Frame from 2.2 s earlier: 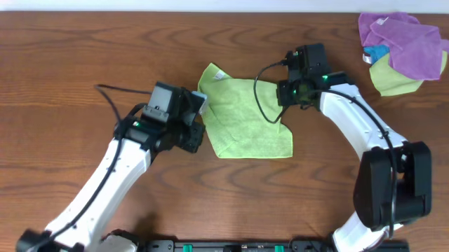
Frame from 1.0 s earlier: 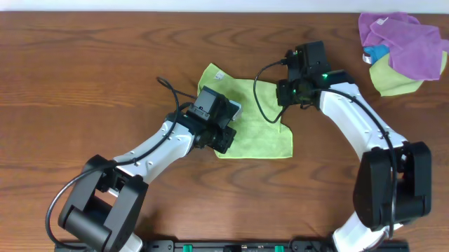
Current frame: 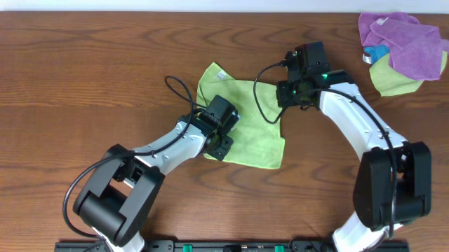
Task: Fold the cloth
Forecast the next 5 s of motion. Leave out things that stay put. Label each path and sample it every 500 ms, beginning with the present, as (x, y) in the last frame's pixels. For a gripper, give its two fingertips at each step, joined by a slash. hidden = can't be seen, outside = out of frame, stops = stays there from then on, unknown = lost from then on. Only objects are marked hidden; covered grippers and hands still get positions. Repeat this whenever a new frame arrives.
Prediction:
robot's left gripper: (218, 146)/(218, 147) (209, 145)/(210, 146) (222, 119)/(223, 119) (214, 124)/(215, 124) (201, 143)/(202, 144) (204, 159)/(205, 159) (192, 154)/(220, 163) (176, 146)/(206, 154) (183, 141)/(212, 153) (177, 137)/(203, 152) (191, 123)/(215, 143)
robot's right gripper: (283, 95)/(283, 95) (282, 92)/(295, 90) (291, 82)/(291, 82) (278, 105)/(278, 105) (303, 149)/(303, 149) (285, 181)/(285, 181) (270, 180)/(287, 179) (269, 180)/(286, 180) stops

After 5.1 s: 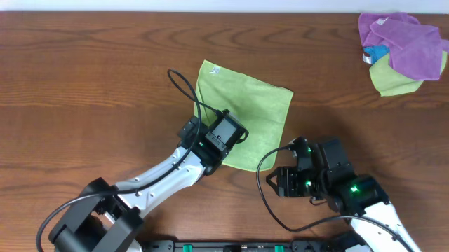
light green cloth with white tag: (240, 119) (239, 118) (238, 118) (238, 118) (238, 118) (238, 118) (238, 118) (237, 118) (236, 118) (232, 119) (229, 120)
robot's left gripper: (192, 123)/(215, 143) (196, 128)/(218, 148) (188, 121)/(208, 141) (164, 129)/(182, 149) (152, 131)/(175, 146) (175, 129)/(202, 142) (183, 134)/(209, 150) (175, 130)/(200, 146) (174, 124)/(198, 140) (159, 124)/(182, 140) (156, 123)/(178, 139)
robot's right gripper: (267, 179)/(283, 179) (266, 179)/(282, 179) (266, 179)/(282, 178) (266, 179)/(282, 178) (266, 179)/(283, 178) (289, 170)/(304, 173) (290, 169)/(306, 172) (289, 170)/(304, 173) (288, 171)/(302, 174) (288, 172)/(302, 175) (286, 168)/(293, 169)

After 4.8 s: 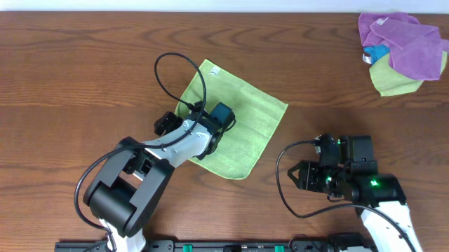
light green cloth with white tag: (229, 120) (229, 120) (230, 122) (230, 123) (231, 125) (235, 127) (241, 127) (243, 126) (248, 128) (252, 130) (252, 130)
robot's left gripper: (156, 123)/(178, 139) (156, 124)/(179, 140) (158, 127)/(182, 141) (160, 133)/(186, 145) (165, 137)/(192, 148) (169, 137)/(197, 150) (171, 140)/(198, 154) (168, 137)/(194, 152) (174, 135)/(201, 148) (181, 123)/(210, 131) (219, 117)/(241, 124)
robot's right gripper: (289, 172)/(301, 175) (274, 160)/(274, 160) (251, 162)/(251, 162) (248, 167)/(248, 167) (250, 173)/(250, 173) (258, 178)/(258, 178) (276, 172)/(276, 172) (283, 169)/(283, 169) (293, 168)/(293, 168) (301, 135)/(317, 138) (305, 118)/(338, 125)

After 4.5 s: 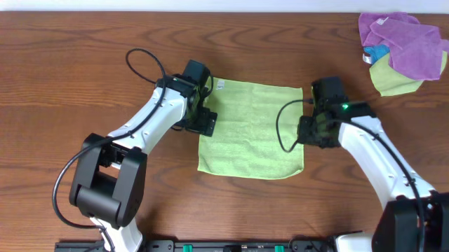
robot's left gripper: (181, 123)/(210, 131) (219, 117)/(241, 124) (225, 111)/(245, 115) (192, 136)/(219, 137) (177, 163)/(205, 164) (182, 179)/(208, 178) (192, 173)/(216, 171) (195, 168)/(217, 165) (200, 163)/(219, 160) (206, 168)/(221, 164) (212, 170)/(212, 170)
robot's right gripper: (301, 135)/(317, 138) (305, 118)/(338, 125) (298, 115)/(333, 122) (306, 138)/(341, 147) (303, 178)/(334, 188) (288, 189)/(312, 200) (291, 176)/(311, 187) (292, 166)/(307, 177) (287, 162)/(299, 173) (295, 165)/(304, 174) (303, 169)/(303, 169)

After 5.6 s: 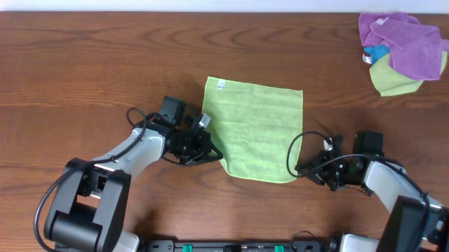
light green cloth with white tag: (255, 129) (255, 122) (255, 114) (253, 109) (252, 106) (252, 103) stops
robot's left gripper: (222, 157)/(222, 157) (221, 142)/(222, 142) (215, 123)/(216, 123) (215, 112)/(216, 112) (212, 95)/(212, 95) (215, 85)/(215, 85) (214, 88)/(215, 88) (212, 94)/(212, 94) (210, 95)/(211, 95) (202, 97)/(212, 93) (186, 88)/(196, 83)
robot's right gripper: (297, 167)/(297, 167) (305, 146)/(305, 146) (308, 132)/(308, 132) (306, 121)/(306, 121) (301, 105)/(301, 105) (305, 101)/(305, 101) (305, 99)/(305, 99) (307, 108)/(307, 108) (305, 107)/(305, 107) (298, 100)/(311, 115) (305, 104)/(318, 119)

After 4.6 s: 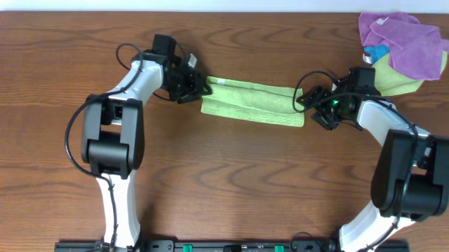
light green cloth with white tag: (253, 102) (253, 102) (253, 102) (253, 102) (253, 102) (253, 102) (253, 102) (252, 103) (249, 103) (243, 102) (238, 102)
robot's left gripper: (197, 96)/(209, 92) (189, 94)/(199, 89) (211, 93)/(223, 94) (205, 93)/(218, 98) (217, 91)/(218, 91) (215, 87)/(216, 87) (215, 89)/(216, 89) (213, 97)/(213, 98) (194, 105)/(194, 105) stops
robot's right gripper: (298, 100)/(312, 115) (307, 106)/(321, 120) (317, 119)/(334, 131) (316, 128)/(332, 139) (324, 134)/(325, 134) (316, 128)/(332, 138) (311, 123)/(332, 137) (311, 124)/(332, 138) (311, 125)/(332, 139) (306, 104)/(324, 115) (290, 101)/(301, 113)

